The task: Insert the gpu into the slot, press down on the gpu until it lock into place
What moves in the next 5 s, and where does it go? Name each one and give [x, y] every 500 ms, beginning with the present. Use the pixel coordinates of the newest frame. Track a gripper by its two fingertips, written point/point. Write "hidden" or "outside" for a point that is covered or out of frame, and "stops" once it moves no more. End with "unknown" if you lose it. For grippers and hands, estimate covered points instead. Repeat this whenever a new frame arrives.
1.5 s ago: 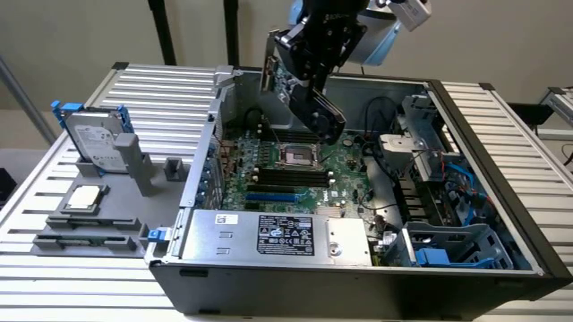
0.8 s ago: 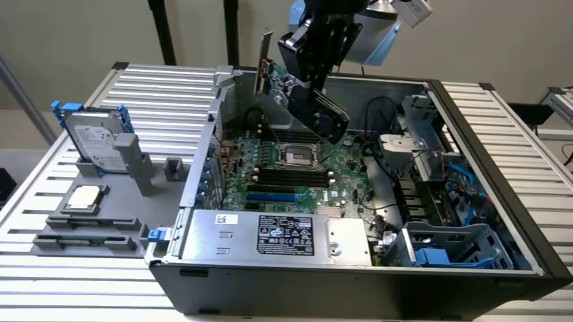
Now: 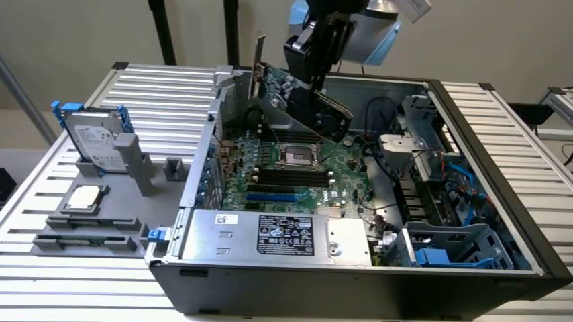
graphics card: [302, 103] [301, 104] [300, 104] [300, 105] [299, 106] [299, 106] [300, 107] [301, 108] [297, 112] [290, 118] [286, 122]
gripper: [311, 92]/[305, 97] [310, 93]/[306, 98] [310, 93]/[306, 98] [310, 93]/[307, 99] [310, 94]/[308, 100] [310, 94]/[309, 100] [310, 95]/[310, 101] [312, 95]/[313, 101] [308, 98]/[309, 104] [299, 103]/[300, 110] [293, 110]/[293, 117]

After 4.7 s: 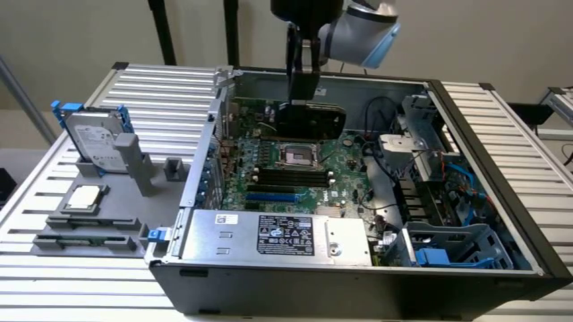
graphics card: [286, 120] [285, 124] [284, 128] [283, 131] [282, 131] [281, 133] [281, 135] [280, 138] [278, 142] [277, 145] [276, 149]
gripper: [296, 106]/[297, 112] [292, 113]/[293, 119] [293, 117]/[294, 124] [293, 117]/[294, 124] [293, 119]/[293, 126] [292, 120]/[293, 127] [292, 122]/[292, 129] [290, 127]/[291, 134] [289, 131]/[289, 138] [288, 133]/[288, 141] [288, 139]/[288, 146]

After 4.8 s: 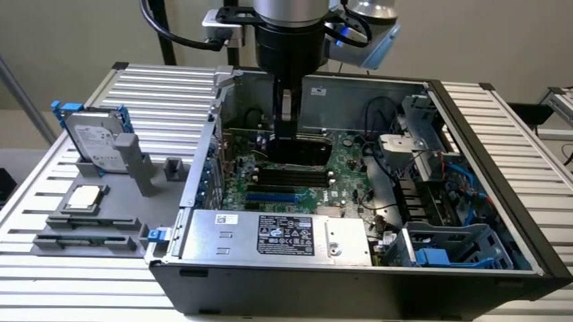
graphics card: [277, 148] [276, 151] [276, 154] [275, 157] [274, 159] [274, 162] [273, 164] [272, 166] [272, 168] stops
gripper: [288, 136]/[288, 144] [288, 141]/[288, 148] [288, 142]/[288, 149] [288, 145]/[288, 152] [287, 147]/[287, 155] [286, 150]/[286, 158] [286, 153]/[285, 160] [285, 155]/[285, 163] [284, 157]/[284, 165] stops

